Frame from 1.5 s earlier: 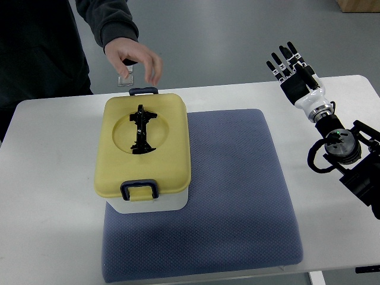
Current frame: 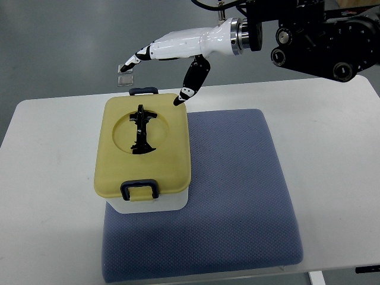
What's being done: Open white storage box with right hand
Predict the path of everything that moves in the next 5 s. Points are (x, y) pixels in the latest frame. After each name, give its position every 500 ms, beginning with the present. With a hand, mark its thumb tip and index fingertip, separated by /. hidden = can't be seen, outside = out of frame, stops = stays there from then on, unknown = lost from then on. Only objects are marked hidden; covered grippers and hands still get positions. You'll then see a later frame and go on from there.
yellow lid with black handle: (143, 145) (144, 145) (145, 146) (167, 129) (204, 101) (247, 97) (266, 131) (252, 150) (242, 156) stops
right white and black robot hand: (176, 103)/(122, 70) (166, 113)/(128, 94) (156, 123)/(134, 119) (174, 108)/(157, 109) (209, 78)/(193, 78) (254, 74)/(238, 72) (270, 110)/(255, 107) (255, 129)/(234, 124) (253, 132)/(214, 105) (251, 85)/(227, 40) (278, 65)/(256, 26)

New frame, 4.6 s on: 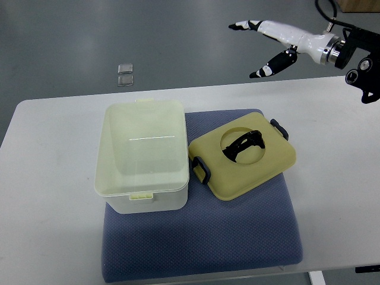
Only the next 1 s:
right white and black robot hand: (251, 76)/(230, 27) (285, 62)/(262, 25) (312, 51)/(289, 24)

